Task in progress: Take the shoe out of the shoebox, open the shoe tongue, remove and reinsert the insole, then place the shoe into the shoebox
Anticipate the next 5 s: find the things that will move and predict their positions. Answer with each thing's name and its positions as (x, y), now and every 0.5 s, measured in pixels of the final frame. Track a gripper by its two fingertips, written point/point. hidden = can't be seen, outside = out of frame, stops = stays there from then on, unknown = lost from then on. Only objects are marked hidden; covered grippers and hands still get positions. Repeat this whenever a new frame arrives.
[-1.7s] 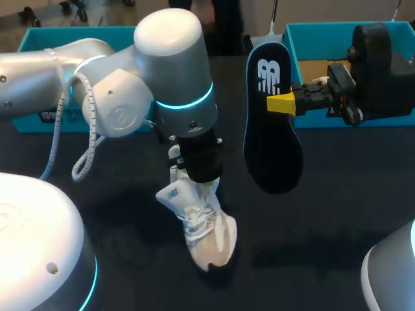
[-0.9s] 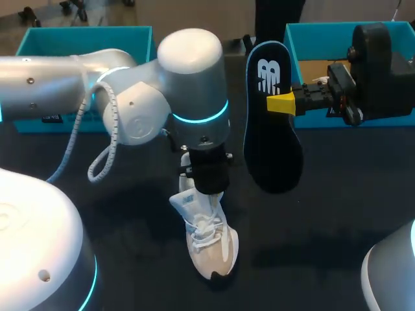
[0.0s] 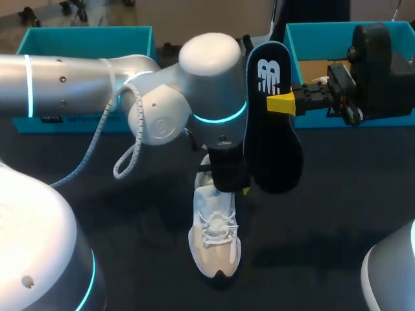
black and blue insole: (272, 119) (272, 119) (272, 119) (272, 119) (278, 109) (287, 91) (285, 85) (280, 82) (273, 82) (266, 82) (259, 87)
robot's left gripper: (242, 192)/(229, 193) (253, 151)/(220, 162) (236, 130)/(207, 149) (233, 106)/(213, 128) (219, 82)/(211, 109) (211, 70)/(211, 99) stops
robot's right gripper: (267, 104)/(267, 103) (267, 104)/(267, 103) (267, 104)/(267, 103) (267, 104)/(267, 103) (275, 97)/(275, 97) (284, 69)/(284, 69) (280, 57)/(280, 57) (270, 53)/(270, 54) (270, 49)/(270, 49) (256, 59)/(256, 60) (252, 60)/(252, 61)

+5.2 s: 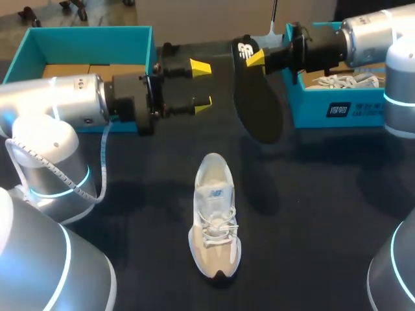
black and blue insole: (256, 89) (251, 91) (246, 93) (246, 93) (246, 91) (246, 90) (244, 91) (221, 94) (206, 97) (200, 93) (195, 85)
robot's left gripper: (210, 71)/(211, 100) (209, 83)/(210, 110) (227, 79)/(227, 106) (240, 76)/(240, 98) (240, 83)/(240, 92) (241, 88)/(241, 89) (238, 91)/(238, 92) (211, 96)/(211, 99) (198, 95)/(199, 97) (195, 91)/(196, 94) (188, 85)/(189, 88)
robot's right gripper: (246, 66)/(247, 67) (238, 71)/(238, 71) (237, 70)/(237, 71) (237, 70)/(237, 71) (237, 70)/(237, 71) (237, 70)/(237, 71) (239, 64)/(240, 77) (253, 56)/(256, 89) (261, 57)/(262, 89) stops

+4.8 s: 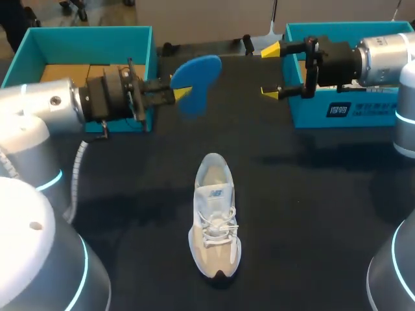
black and blue insole: (195, 85) (194, 84) (194, 84) (195, 88) (199, 101) (200, 108) stops
robot's left gripper: (190, 85)/(191, 88) (190, 83)/(190, 85) (191, 79)/(191, 80) (189, 86)/(189, 85) (195, 94)/(195, 93) (193, 98)/(193, 96) stops
robot's right gripper: (261, 57)/(262, 89) (261, 57)/(262, 89) (261, 58)/(262, 89) (261, 58)/(262, 89) (261, 58)/(262, 89) (257, 56)/(263, 85) (236, 39)/(256, 65) (211, 42)/(246, 60) (173, 49)/(216, 61) (159, 64)/(205, 69) (174, 68)/(220, 74)

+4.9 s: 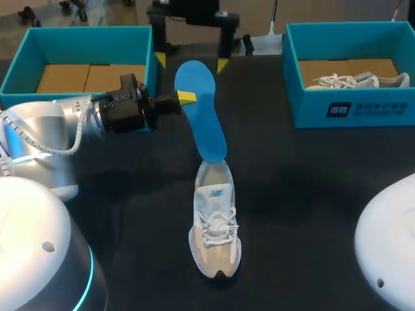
black and blue insole: (201, 110) (201, 110) (201, 110) (199, 108) (189, 87) (180, 68) (172, 58) (171, 59) (175, 74) (181, 83) (179, 89)
robot's left gripper: (195, 99)/(195, 97) (195, 99)/(195, 97) (195, 99)/(195, 97) (194, 97)/(194, 96) (184, 81)/(184, 80) (177, 67)/(177, 67) (167, 64)/(167, 65) (166, 64)/(166, 66) (170, 75)/(170, 78) (175, 83)/(175, 85) (171, 86)/(171, 88)
robot's right gripper: (168, 67)/(215, 71) (197, 79)/(240, 92) (207, 80)/(242, 102) (212, 76)/(235, 106) (220, 79)/(232, 112) (223, 79)/(227, 113) stops

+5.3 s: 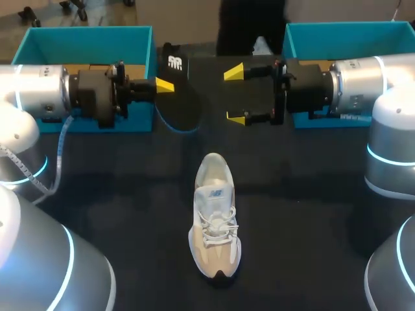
black and blue insole: (178, 93) (182, 98) (187, 98) (187, 98) (187, 98) (187, 98) (187, 98) (187, 99) (187, 99) (194, 95) (197, 98)
robot's left gripper: (173, 90)/(173, 91) (178, 94)/(178, 96) (183, 95)/(183, 97) (182, 95)/(182, 97) (182, 95)/(182, 97) (182, 95)/(182, 97) (182, 95)/(182, 97) (182, 95)/(182, 97) (182, 93)/(182, 99) (167, 93)/(163, 125) (170, 96)/(157, 129)
robot's right gripper: (224, 80)/(227, 114) (215, 89)/(218, 119) (203, 94)/(207, 119) (189, 102)/(192, 116) (183, 104)/(186, 118) (180, 105)/(183, 117) (182, 105)/(184, 115) (184, 106)/(185, 114) (184, 108)/(185, 110) (193, 106)/(194, 107) (196, 110)/(196, 111)

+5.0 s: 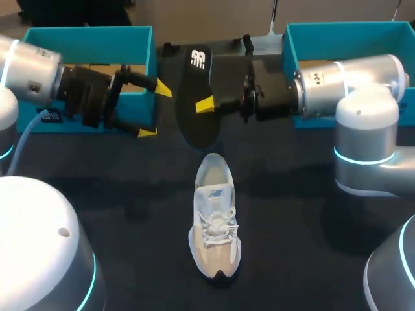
black and blue insole: (197, 98) (204, 102) (204, 102) (209, 100) (212, 102) (214, 108) (215, 114) (216, 118) stops
robot's left gripper: (170, 96)/(157, 129) (154, 103)/(140, 142) (158, 108)/(142, 145) (172, 128)/(162, 161) (177, 140)/(168, 171) (178, 152)/(171, 184) (185, 162)/(181, 192) (187, 166)/(183, 195) (191, 168)/(187, 197) stops
robot's right gripper: (196, 110)/(196, 111) (202, 116)/(203, 117) (202, 118)/(202, 118) (209, 119)/(210, 119) (210, 122)/(211, 122) (212, 129)/(212, 129) (211, 133)/(212, 133) (212, 138)/(212, 138) (212, 140)/(212, 139) (213, 139)/(213, 138) (217, 141)/(217, 140)

